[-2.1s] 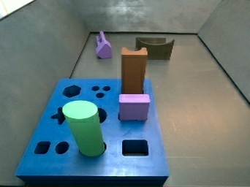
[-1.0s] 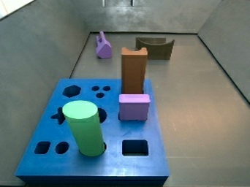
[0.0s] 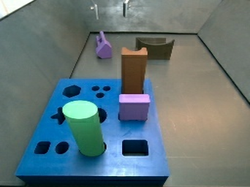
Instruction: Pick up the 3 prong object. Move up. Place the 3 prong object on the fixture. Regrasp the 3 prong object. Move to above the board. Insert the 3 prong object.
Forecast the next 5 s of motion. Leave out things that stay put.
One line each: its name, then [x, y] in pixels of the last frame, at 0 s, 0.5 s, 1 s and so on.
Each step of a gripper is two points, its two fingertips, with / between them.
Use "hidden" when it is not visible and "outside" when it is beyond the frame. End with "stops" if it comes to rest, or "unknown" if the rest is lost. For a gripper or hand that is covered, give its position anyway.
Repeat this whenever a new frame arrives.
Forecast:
purple three-prong object: [103, 46] [103, 46] [103, 46] [103, 46] [103, 46] [103, 46] [103, 46] [103, 46] [103, 47] [103, 45] [103, 41]
gripper: [124, 18]/[100, 20] [121, 25]/[97, 28] [120, 31]/[97, 34] [119, 39]/[96, 42] [114, 44]/[92, 47] [117, 48]/[95, 51] [116, 50]/[94, 53] [116, 51]/[94, 54] [110, 52]/[100, 54] stops

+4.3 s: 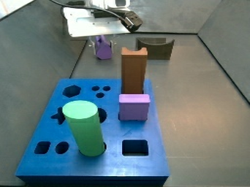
purple three-prong object: [103, 47] [103, 42] [103, 38] [104, 33] [104, 26] [103, 19] [103, 12] [104, 4] hidden hidden hidden
gripper: [109, 53]/[99, 54] [110, 53]/[99, 54] [110, 46]/[100, 47] [110, 39]/[100, 40] [111, 33]/[100, 34] [110, 25]/[99, 26] [110, 18]/[98, 19] [109, 8]/[97, 9] outside outside outside

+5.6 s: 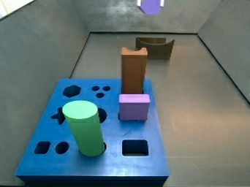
purple three-prong object: [150, 5] [156, 9] [158, 13] [157, 21] [156, 34] [156, 34] [156, 38] stops
gripper: [156, 7]/[143, 7] [168, 9]/[155, 9] [168, 8]/[155, 8] [165, 24]/[153, 24] [164, 35]/[152, 35] [164, 35]/[152, 34] [175, 25]/[147, 24] outside outside outside outside

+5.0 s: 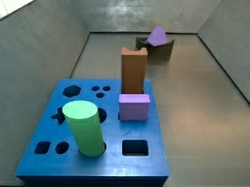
gripper: outside outside outside outside outside outside outside outside outside outside [173, 7]/[145, 6]

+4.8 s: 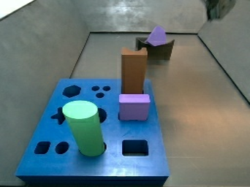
purple three-prong object: [156, 38] [156, 38] [158, 31] [160, 25] [162, 18] [167, 1] hidden hidden hidden hidden [130, 1]
gripper: outside [171, 20]/[145, 18] [169, 37]/[145, 37] [162, 42]/[152, 42] [168, 24]/[157, 24] [173, 5]/[161, 5] outside outside outside outside outside

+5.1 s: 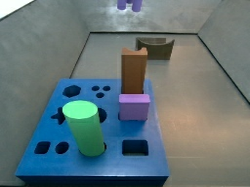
purple three-prong object: [130, 1] [130, 1] [137, 1] [134, 3] [133, 4] [130, 6] [123, 10] [116, 14] [112, 21] [109, 28] [106, 34]
gripper: outside outside outside outside outside outside outside [127, 4]/[114, 2] [124, 11]/[111, 11] [120, 17]/[109, 19] [115, 26]/[104, 29]

